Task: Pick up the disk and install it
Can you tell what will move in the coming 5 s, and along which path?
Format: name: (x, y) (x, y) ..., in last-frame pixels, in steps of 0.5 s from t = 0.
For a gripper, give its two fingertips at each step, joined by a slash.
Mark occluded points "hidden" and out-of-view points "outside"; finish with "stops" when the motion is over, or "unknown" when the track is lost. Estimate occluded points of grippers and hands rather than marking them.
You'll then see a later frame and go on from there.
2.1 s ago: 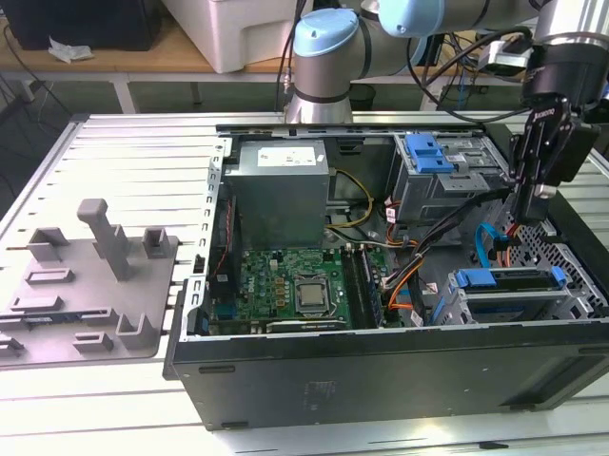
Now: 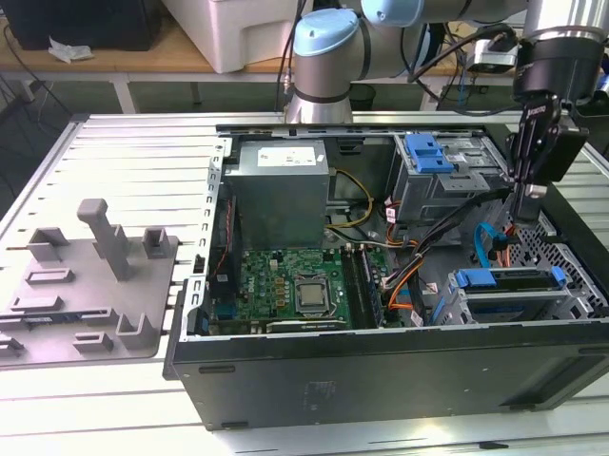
gripper: (524, 218)/(526, 219) (522, 219)/(524, 220) (518, 221)/(521, 222) (518, 226)/(521, 227) (519, 229)/(522, 231) (523, 234)/(525, 235) (525, 238)/(527, 240) stops

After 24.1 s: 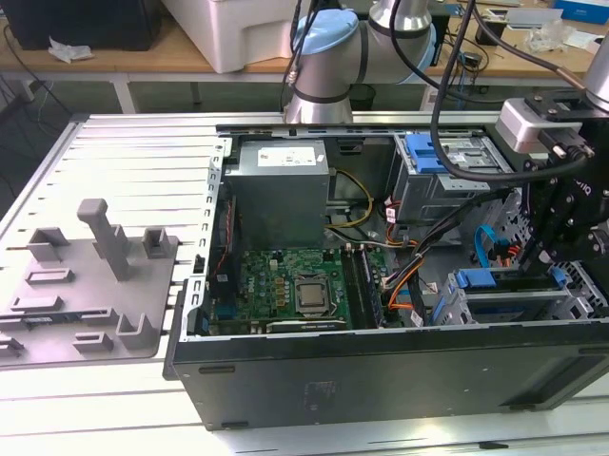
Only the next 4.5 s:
gripper: (530, 263)/(533, 268) (530, 264)/(533, 269) (530, 264)/(533, 269) (530, 264)/(533, 269) (530, 265)/(533, 270) (530, 265)/(533, 270) (529, 265)/(533, 270) (528, 262)/(534, 272) (531, 255)/(537, 266) (539, 241)/(546, 252)

